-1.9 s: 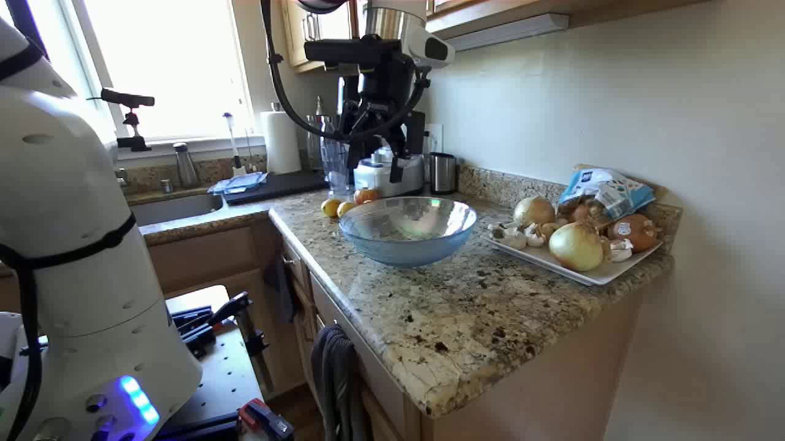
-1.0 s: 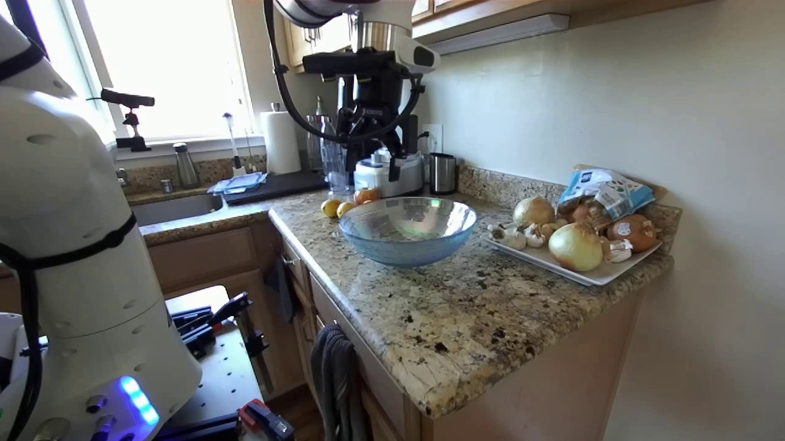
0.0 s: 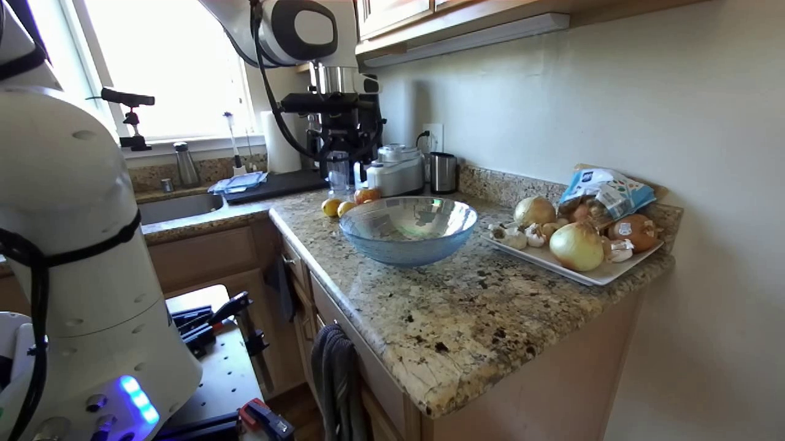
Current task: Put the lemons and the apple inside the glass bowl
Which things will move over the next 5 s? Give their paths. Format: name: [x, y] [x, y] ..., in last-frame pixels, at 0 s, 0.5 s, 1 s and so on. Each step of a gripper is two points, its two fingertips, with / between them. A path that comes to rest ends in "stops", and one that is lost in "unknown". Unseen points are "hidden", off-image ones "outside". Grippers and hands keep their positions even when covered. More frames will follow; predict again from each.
yellow lemon: [359, 218] [359, 218] [359, 218] [359, 218] [359, 218] [359, 218] [359, 218] [359, 218] [359, 218] [358, 213] [356, 192]
gripper: [363, 181]/[327, 178] [363, 180]/[327, 178] [346, 178]/[311, 179] [340, 180]/[306, 185] [350, 187]/[319, 195] [366, 194]/[337, 204] [375, 205]/[346, 213] [377, 210]/[348, 218] [373, 214]/[354, 219] [370, 212]/[351, 215] [367, 189]/[348, 192]

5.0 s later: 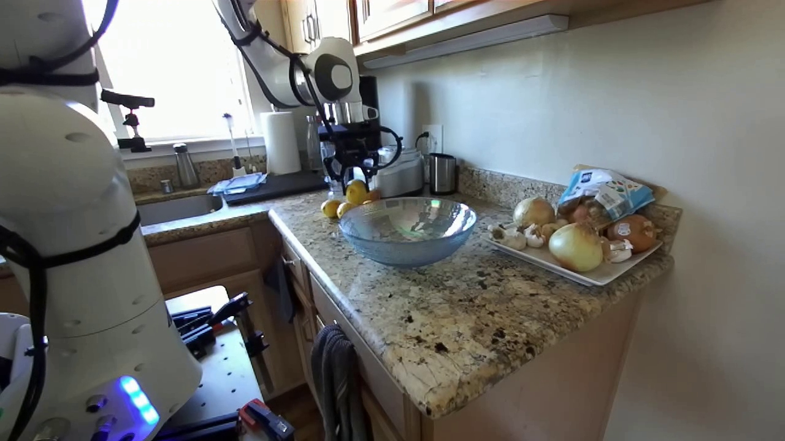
yellow lemon: [356, 192] [365, 166] [391, 173] [396, 207] [402, 226] [409, 236] stops
gripper: [367, 189]/[348, 192] [378, 162]/[356, 166] [405, 170]/[383, 175] [412, 208]/[390, 209] [410, 227]/[389, 227] [418, 211]/[384, 213] [400, 169]/[367, 175] [371, 166]/[339, 173] [363, 180]/[333, 187] [366, 187]/[338, 195] [377, 193]/[351, 202]

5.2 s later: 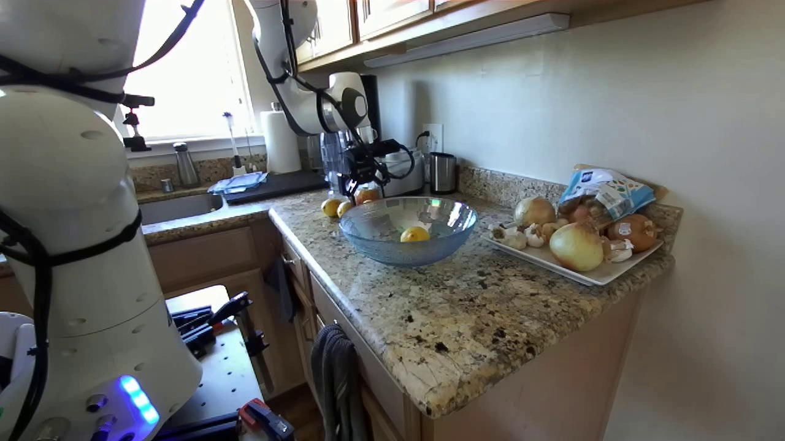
yellow lemon: [379, 211] [379, 211] [379, 210] [382, 203] [376, 182] [375, 168] [391, 190] [390, 214] [388, 231] stops
gripper: [381, 197]/[356, 206] [386, 203]/[362, 211] [383, 209]/[368, 215] [393, 206]/[377, 210] [385, 182]/[366, 186] [387, 167]/[366, 172] [407, 193]/[385, 196] [401, 222]/[380, 222] [404, 222]/[375, 222] [390, 184]/[357, 185] [359, 169]/[328, 170]

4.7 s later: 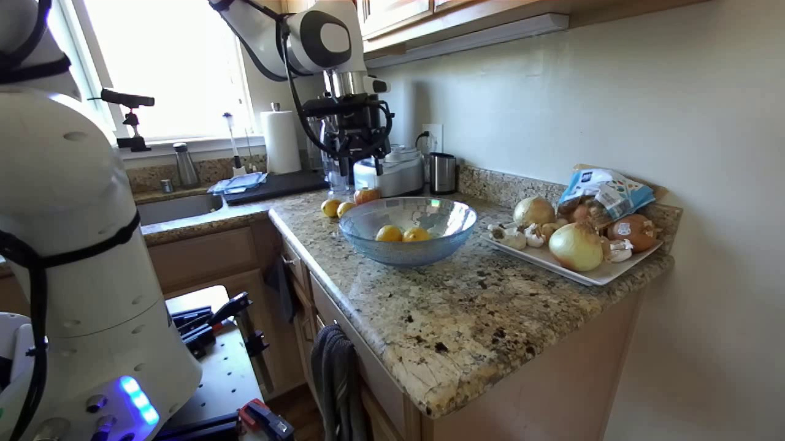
yellow lemon: [347, 211] [347, 211] [347, 211] [347, 211] [347, 211] [347, 211] [348, 210] [349, 208] [362, 199] [375, 190] [388, 184]
gripper: [380, 174]/[347, 175] [353, 171]/[323, 171] [352, 176]/[323, 176] [353, 189]/[326, 185] [356, 204]/[331, 198] [362, 210]/[338, 204] [363, 214]/[342, 209] [360, 212]/[346, 209] [359, 190]/[345, 187] [371, 172]/[357, 170] [401, 187]/[388, 185]

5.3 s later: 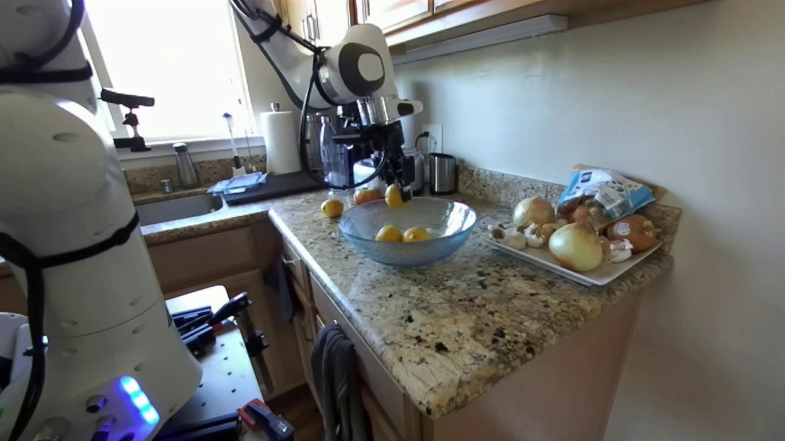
yellow lemon: [396, 196] [398, 217] [407, 225] stops
yellow lemon: [332, 208] [332, 208] [332, 208] [332, 208] [332, 208] [332, 208] [332, 208] [331, 206] [339, 188] [360, 176] [389, 177]
gripper: [407, 199]/[396, 197] [407, 221]/[397, 216] [396, 196]/[379, 190] [366, 173]/[346, 168] [343, 185]/[324, 178] [342, 202]/[324, 193] [343, 211]/[325, 201] [341, 211]/[330, 205] [345, 193]/[333, 188] [374, 172]/[362, 169] [405, 179]/[393, 177]

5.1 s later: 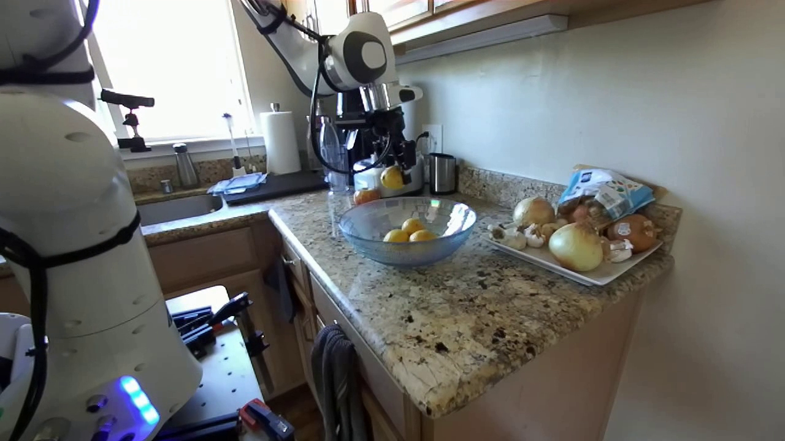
yellow lemon: [392, 178] [392, 194] [391, 210] [390, 223] stops
gripper: [408, 182]/[396, 180] [409, 211]/[399, 207] [408, 217]/[396, 212] [399, 184]/[382, 178] [378, 157]/[359, 154] [367, 170]/[347, 165] [365, 187]/[342, 182] [369, 189]/[344, 186] [377, 190]/[352, 192] [380, 191]/[355, 194] [380, 198]/[356, 200]

